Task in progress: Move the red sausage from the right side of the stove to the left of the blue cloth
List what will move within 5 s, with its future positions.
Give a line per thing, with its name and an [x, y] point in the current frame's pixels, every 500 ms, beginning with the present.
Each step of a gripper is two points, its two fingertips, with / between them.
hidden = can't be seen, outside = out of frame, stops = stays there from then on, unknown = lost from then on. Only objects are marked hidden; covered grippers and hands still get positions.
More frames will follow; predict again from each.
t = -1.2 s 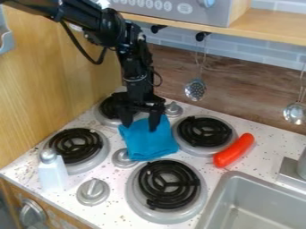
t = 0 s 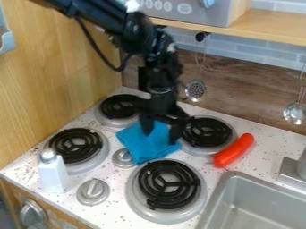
red sausage: [234, 152] [234, 152] [234, 152] [234, 152] [234, 152] [229, 153] [212, 147] [184, 137] [156, 130] [137, 123] [123, 121]
black robot gripper: [147, 135]/[172, 144] [178, 135]/[204, 145] [203, 135]/[229, 147] [209, 144]/[232, 156] [210, 159]/[228, 170] [206, 168]/[223, 178] [189, 165]/[208, 175] [163, 156]/[182, 164] [137, 150]/[156, 156] [121, 144]/[139, 148] [108, 142]/[126, 144]

